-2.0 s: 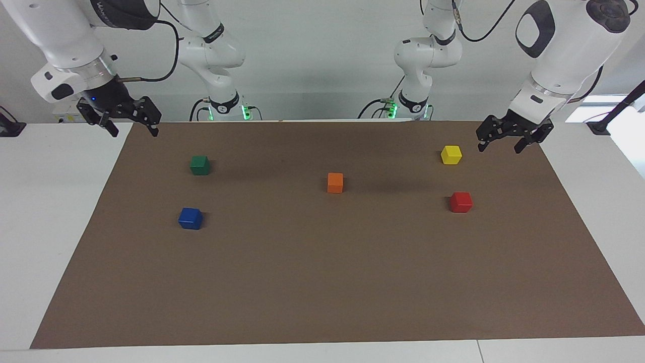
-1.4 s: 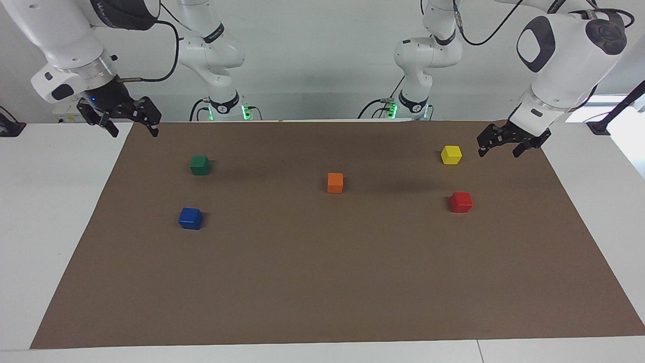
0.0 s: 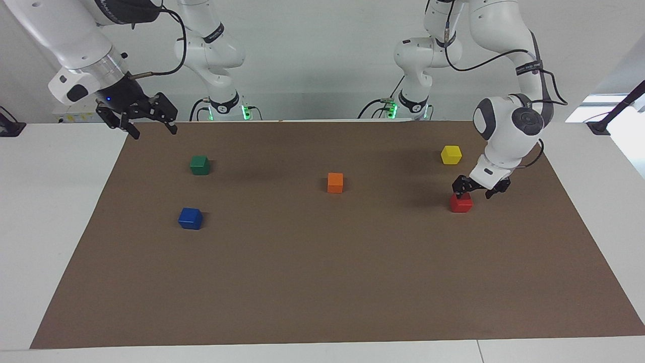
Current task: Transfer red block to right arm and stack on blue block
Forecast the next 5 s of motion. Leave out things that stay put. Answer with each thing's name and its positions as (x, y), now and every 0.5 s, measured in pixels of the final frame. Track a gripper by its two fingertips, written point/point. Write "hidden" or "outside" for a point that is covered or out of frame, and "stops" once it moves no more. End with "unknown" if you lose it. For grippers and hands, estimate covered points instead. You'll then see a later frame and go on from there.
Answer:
red block: (461, 202) (461, 202) (459, 201) (452, 188) (434, 165) (391, 148) (358, 142) (339, 135) (316, 125) (304, 122) (302, 124)
robot's left gripper: (458, 198)/(486, 197) (453, 201)/(479, 200) (452, 205)/(467, 204) (450, 193)/(460, 188) (428, 169)/(432, 161) (388, 159)/(387, 146) (346, 148)/(343, 132) (338, 150)/(331, 132) (308, 136)/(302, 119) (300, 131)/(296, 117) (297, 135)/(293, 121)
robot's right gripper: (139, 136)/(174, 132) (172, 137)/(201, 126) (203, 139)/(218, 121) (214, 132)/(212, 111) (235, 136)/(217, 111) (259, 139)/(233, 118) (285, 133)/(259, 113) (295, 140)/(272, 119) (307, 145)/(286, 124) (308, 144)/(288, 124) (313, 144)/(294, 122)

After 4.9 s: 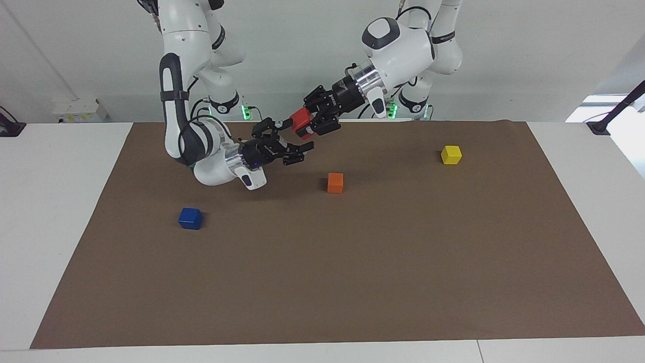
red block: (302, 123) (302, 129) (301, 131) (301, 132) (291, 134) (258, 135) (211, 134) (162, 134) (147, 136) (153, 146) (156, 171)
robot's left gripper: (297, 133)/(293, 119) (298, 141)/(293, 127) (296, 142)/(291, 128) (298, 144)/(292, 126) (315, 153)/(306, 128) (359, 167)/(352, 142) (400, 180)/(400, 158) (432, 178)/(442, 164) (456, 171)/(480, 162) (464, 163)/(491, 159) (471, 160)/(499, 155)
robot's right gripper: (313, 143)/(294, 122) (313, 141)/(297, 124) (312, 141)/(301, 128) (312, 142)/(300, 128) (307, 143)/(295, 129) (279, 150)/(267, 134) (223, 145)/(216, 127) (156, 153)/(160, 140) (139, 143)/(156, 138) (145, 151)/(166, 152) (145, 178)/(165, 179)

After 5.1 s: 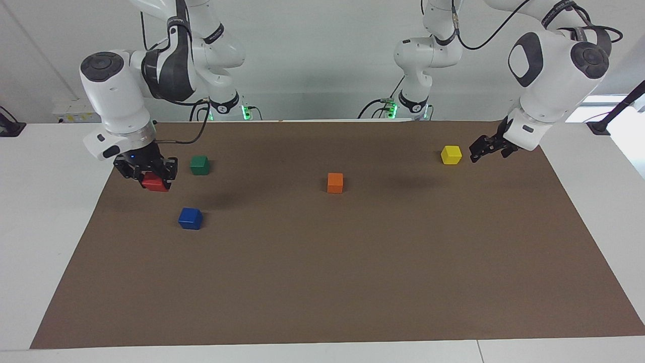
red block: (156, 178) (166, 194) (171, 197) (175, 205) (178, 209) (183, 211) (187, 214) (185, 214) stops
robot's left gripper: (474, 160)/(503, 155) (473, 164)/(503, 160) (475, 160)/(505, 156) (476, 158)/(506, 154) (477, 152)/(507, 148) (474, 145)/(504, 141) (472, 144)/(502, 140) (475, 146)/(506, 144) (479, 147)/(510, 145) (480, 144)/(512, 143) (481, 142)/(513, 140)
robot's right gripper: (146, 185)/(167, 186) (157, 200)/(177, 201) (161, 203)/(181, 203) (166, 211)/(185, 212) (169, 215)/(188, 215) (172, 219)/(190, 219) (178, 220)/(197, 220) (177, 219)/(195, 220) stops

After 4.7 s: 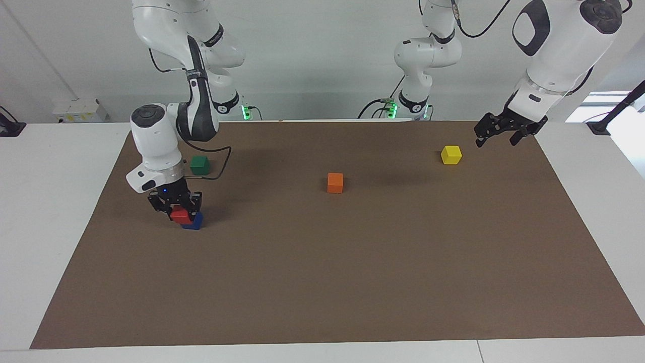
robot's right gripper: (173, 219)/(191, 219) (173, 219)/(191, 219) (174, 218)/(193, 219) (169, 214)/(199, 215) (164, 206)/(194, 208) (162, 185)/(192, 187) (153, 150)/(186, 151) (140, 142)/(174, 143) (137, 149)/(172, 150) (134, 145)/(169, 146) (132, 145)/(167, 147)

